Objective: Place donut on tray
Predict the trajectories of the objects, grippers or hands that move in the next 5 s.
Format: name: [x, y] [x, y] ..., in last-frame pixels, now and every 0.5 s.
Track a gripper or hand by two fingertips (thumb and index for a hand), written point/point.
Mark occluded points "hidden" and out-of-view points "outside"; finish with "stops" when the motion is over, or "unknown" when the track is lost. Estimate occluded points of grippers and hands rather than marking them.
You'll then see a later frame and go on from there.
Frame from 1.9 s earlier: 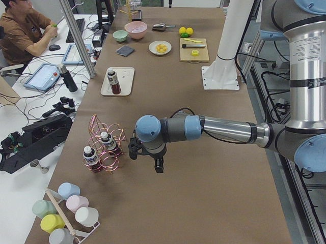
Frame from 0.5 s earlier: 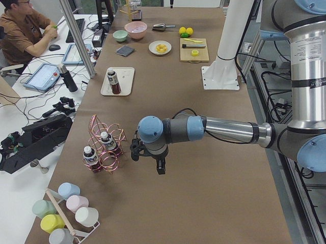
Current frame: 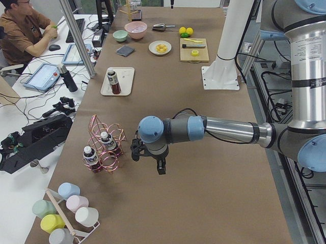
left gripper (far arm): [172, 9]/[172, 8] [172, 8]/[172, 7] [171, 8]/[171, 7] [170, 9]/[170, 8] [168, 10]/[168, 9] [160, 18]/[160, 17] [159, 26]/[159, 25] [159, 35]/[159, 33] [159, 41]/[159, 39] [159, 42]/[159, 41] [159, 44]/[159, 42]
hand in image (person's left) on the right: [52, 24]/[56, 26] [52, 24]/[56, 26] [52, 24]/[56, 26] [52, 24]/[56, 27] [52, 24]/[56, 27] [51, 24]/[55, 27] [51, 25]/[55, 27] [51, 25]/[54, 27] [49, 26]/[52, 29] [45, 29]/[45, 33] [41, 32]/[39, 38]

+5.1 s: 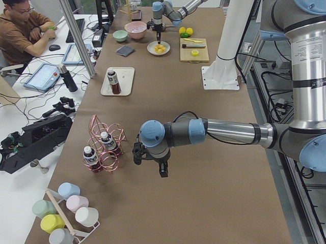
white round plate: [158, 48] [155, 49] [147, 49] [135, 55] [127, 63] [122, 71] [120, 75] stops
yellow donut: [160, 49] [157, 50] [148, 50] [137, 56] [128, 65] [123, 73] [121, 76] stops
left gripper (far arm): [159, 44]/[159, 43] [155, 42]/[156, 41] [149, 43]/[149, 42] [139, 48]/[140, 47] [133, 57]/[134, 56] [130, 65]/[131, 64] [129, 66]/[132, 64] [131, 63]/[136, 60] [133, 59]/[140, 56] [146, 43]/[151, 40] [156, 29]/[159, 27]
hand in image (person's left) on the right: [40, 33]/[38, 39] [41, 29]/[41, 36] [41, 26]/[44, 34] [41, 26]/[45, 34] [42, 26]/[45, 34] [43, 26]/[46, 34] stops

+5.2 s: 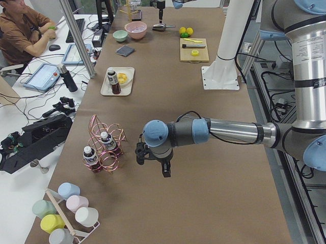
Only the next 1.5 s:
left gripper (far arm): [160, 24]/[161, 22] [166, 15]/[166, 14] [168, 11]/[168, 10] [169, 8]/[169, 7]
hand in image (person's left) on the right: [46, 27]/[48, 31] [51, 25]/[54, 27] stops

